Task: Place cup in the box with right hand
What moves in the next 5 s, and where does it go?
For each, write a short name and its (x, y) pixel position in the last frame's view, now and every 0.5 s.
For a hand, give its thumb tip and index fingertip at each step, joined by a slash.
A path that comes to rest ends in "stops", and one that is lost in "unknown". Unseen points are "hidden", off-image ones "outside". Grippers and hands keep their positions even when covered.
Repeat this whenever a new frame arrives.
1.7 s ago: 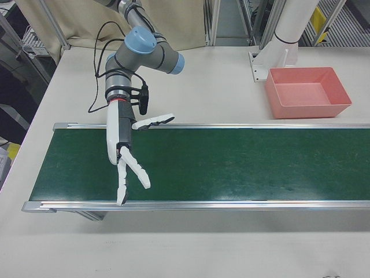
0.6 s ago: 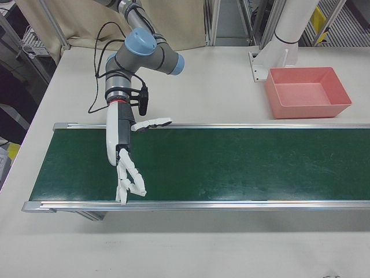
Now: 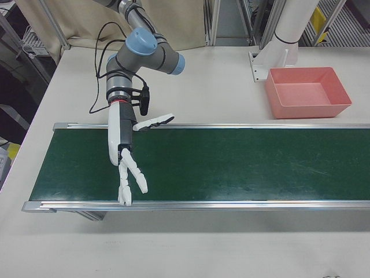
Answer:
white five-fingered robot hand: (173, 116)/(145, 192) (174, 117)/(149, 190) (175, 117)/(154, 189) (176, 118)/(158, 187) (177, 117)/(157, 188) (177, 118)/(156, 189) (176, 119)/(154, 190) (175, 120)/(153, 191) (177, 120)/(155, 191) (177, 128)/(157, 189) (176, 139)/(158, 188)

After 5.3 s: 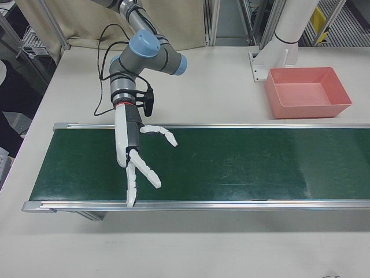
blue plastic cup: hidden hidden hidden hidden hidden hidden hidden hidden (369, 155) (360, 154) (350, 153)
white five-fingered robot hand: (176, 145)/(159, 186) (178, 134)/(159, 186) (180, 123)/(159, 186) (180, 122)/(159, 188) (179, 122)/(159, 190) (179, 121)/(159, 190) (181, 121)/(161, 190) (184, 121)/(166, 190) (188, 122)/(171, 189) (204, 120)/(191, 186) (220, 119)/(213, 183)

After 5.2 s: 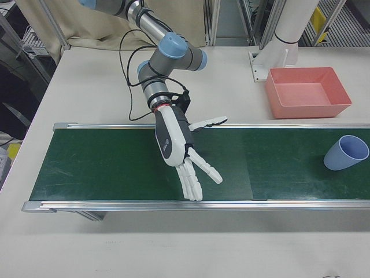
blue plastic cup: (346, 153) (332, 153) (318, 153) (305, 153) (293, 153) (282, 153) (271, 152) (254, 152) (242, 152) (248, 143) (261, 131)
white five-fingered robot hand: (227, 119)/(221, 182) (232, 122)/(227, 181) (237, 126)/(234, 180) (240, 124)/(241, 177) (243, 120)/(245, 176) (246, 119)/(247, 178) (248, 118)/(249, 180) (250, 119)/(249, 180) (252, 123)/(250, 180) (263, 120)/(264, 170) (278, 112)/(286, 156)

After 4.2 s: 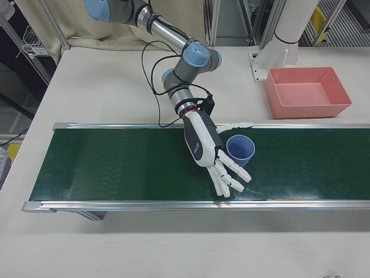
blue plastic cup: (240, 152) (252, 139) (265, 127) (284, 107) (311, 78) (325, 60) (318, 62) (312, 64) hidden hidden hidden
white five-fingered robot hand: (252, 125)/(250, 180) (267, 117)/(271, 166) (283, 110)/(292, 152) (302, 92)/(317, 128) (326, 63)/(345, 92) (338, 46)/(359, 72) (331, 48)/(350, 75) (324, 51)/(342, 79) (319, 52)/(338, 84) (315, 53)/(334, 90) (300, 59)/(315, 102)

